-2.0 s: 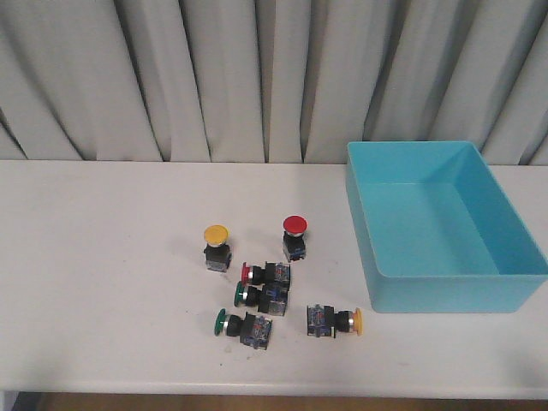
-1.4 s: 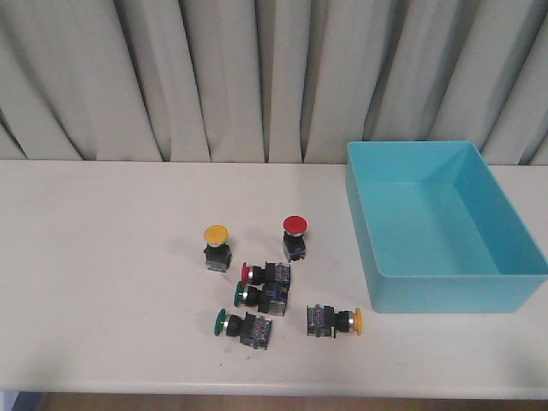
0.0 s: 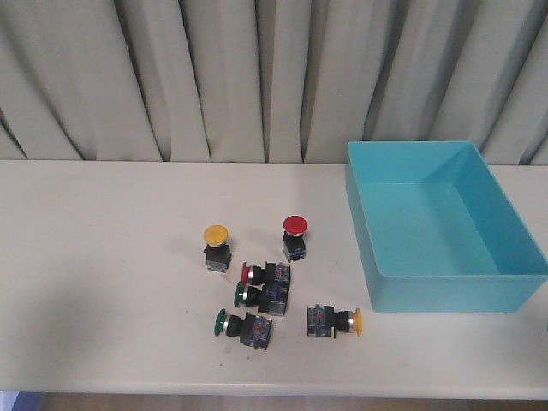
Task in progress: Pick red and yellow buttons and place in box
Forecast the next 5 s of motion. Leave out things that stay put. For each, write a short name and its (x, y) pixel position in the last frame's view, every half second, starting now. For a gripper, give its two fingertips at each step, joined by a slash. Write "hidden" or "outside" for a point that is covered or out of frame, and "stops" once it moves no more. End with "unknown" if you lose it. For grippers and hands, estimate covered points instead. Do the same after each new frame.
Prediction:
red mushroom push button: (295, 238) (295, 238) (295, 238) (295, 238) (295, 238) (295, 238) (295, 238) (295, 238) (294, 240) (282, 228) (252, 196)
robot's left gripper: outside outside outside outside/(23, 265) (140, 194)/(164, 226) (259, 186)/(272, 220) (291, 199)/(304, 226) (295, 221)/(308, 245) (301, 227)/(312, 244) (299, 222)/(308, 237) (252, 176)/(265, 191)
robot's right gripper: outside outside (546, 290)/outside (546, 292)/outside (546, 292)/outside (546, 292)/outside (546, 293)/outside (546, 295)/outside (546, 297)/outside (546, 297)/outside (546, 302)/outside

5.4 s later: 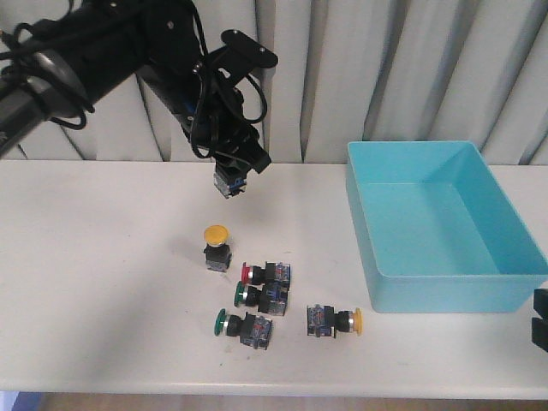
red mushroom push button: (228, 170) (218, 194) (201, 295) (182, 296) (171, 271) (177, 262) (177, 259) (179, 260) (184, 257) (186, 251) (185, 251)
robot's left gripper: (232, 148)/(249, 162) (216, 167)/(238, 179) (185, 280)/(207, 282) (163, 292)/(186, 288) (160, 259)/(182, 252) (165, 249)/(187, 245) (166, 246)/(189, 252) (167, 247)/(190, 255) (174, 243)/(197, 247) (176, 240)/(199, 241) (173, 241)/(196, 241)
robot's right gripper: (546, 303)/outside (546, 304)/outside (546, 304)/outside (546, 306)/outside (546, 306)/outside (546, 306)/outside (546, 306)/outside (487, 312)/(525, 287) (320, 300)/(339, 250) (224, 307)/(241, 253) (194, 290)/(211, 239)

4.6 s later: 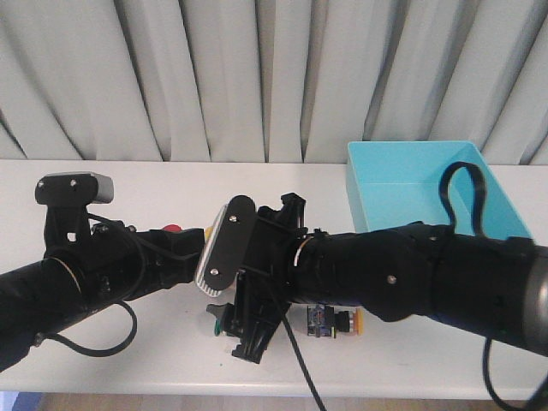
red mushroom push button: (187, 250) (185, 252) (185, 251) (185, 252) (207, 244) (236, 234) (265, 225) (383, 223) (514, 243) (490, 243) (464, 251)
robot's left gripper: (177, 239)/(200, 240) (175, 241)/(198, 242) (176, 241)/(199, 241) (177, 242)/(199, 243) (176, 242)/(201, 243) (166, 247)/(202, 252) (167, 244)/(204, 251) (159, 252)/(196, 268) (155, 258)/(192, 274) stops
robot's right gripper: (217, 302)/(235, 249) (188, 286)/(207, 235) (184, 287)/(201, 239) (189, 274)/(197, 250) (189, 273)/(197, 250) (192, 274)/(200, 250) (261, 241)/(270, 223) (363, 231)/(378, 219) (532, 253)/outside (479, 237)/(500, 235) (456, 256)/(474, 254)

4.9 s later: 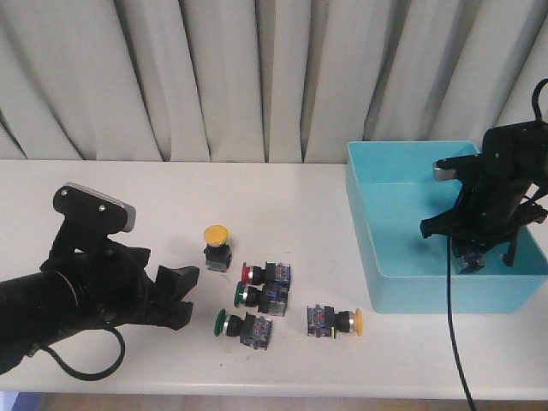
yellow mushroom push button: (217, 248) (217, 248) (217, 248) (217, 248) (217, 248) (217, 248) (217, 248) (217, 248) (217, 248) (218, 251) (193, 222)
robot's left gripper: (153, 261)/(190, 277) (153, 261)/(190, 277) (146, 270)/(183, 286) (133, 283)/(170, 301) (128, 288)/(165, 307) (129, 271)/(166, 290) (186, 205)/(220, 224) (204, 214)/(234, 230) (210, 236)/(239, 247) (217, 238)/(235, 245) (201, 208)/(219, 217)
robot's right gripper: (458, 252)/(476, 249) (449, 259)/(475, 256) (461, 211)/(494, 207) (445, 212)/(478, 203) (494, 328)/(528, 315) (504, 336)/(539, 322) stops

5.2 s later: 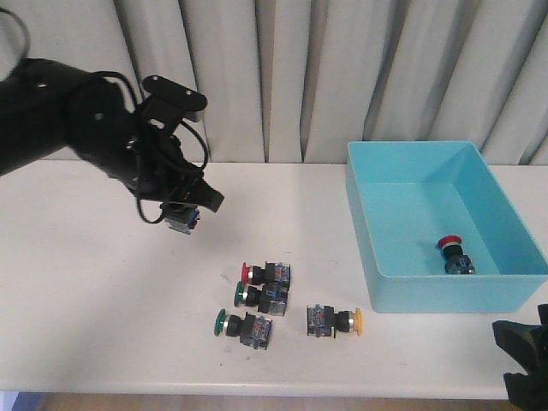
yellow mushroom push button: (179, 205) (202, 274) (264, 252) (270, 243) (275, 236) (275, 235) (276, 234) (274, 236) (334, 206) (407, 184) (428, 206)
robot's left gripper: (176, 187)/(197, 197) (202, 251)/(216, 271) (270, 227)/(278, 255) (277, 209)/(288, 235) (278, 208)/(288, 234) (279, 204)/(290, 229) (279, 204)/(290, 229) (274, 194)/(295, 238) (272, 191)/(293, 235) (261, 178)/(285, 217) (260, 177)/(285, 217)
robot's right gripper: (504, 335)/(538, 321) (504, 335)/(538, 321) (504, 339)/(539, 321) (419, 319)/(453, 278) (287, 284)/(308, 227) (269, 267)/(288, 221) (272, 261)/(286, 225) (271, 264)/(286, 228) (305, 242)/(320, 210) (423, 194)/(448, 183) (421, 233)/(444, 230)

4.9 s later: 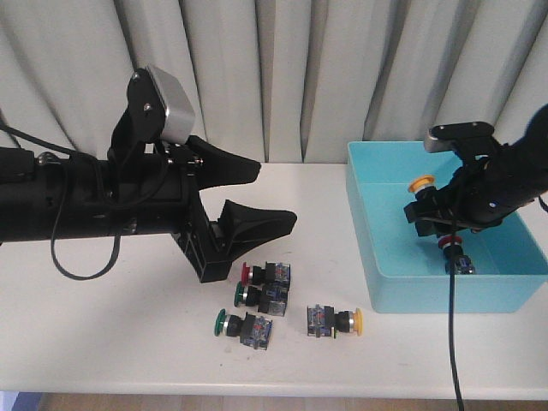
yellow mushroom push button: (430, 202) (420, 223) (410, 249) stops
robot's left gripper: (260, 177)/(285, 217) (260, 177)/(285, 217) (260, 177)/(285, 217) (260, 177)/(285, 216) (260, 177)/(285, 216) (261, 177)/(285, 216) (264, 182)/(281, 210) (272, 195)/(272, 195) (266, 187)/(266, 187) (175, 148)/(175, 148) (24, 286)/(24, 286)
robot's right gripper: (421, 230)/(444, 226) (407, 246)/(429, 243) (405, 261)/(427, 258) (424, 210)/(452, 207) (509, 238)/(541, 233) outside outside outside stops

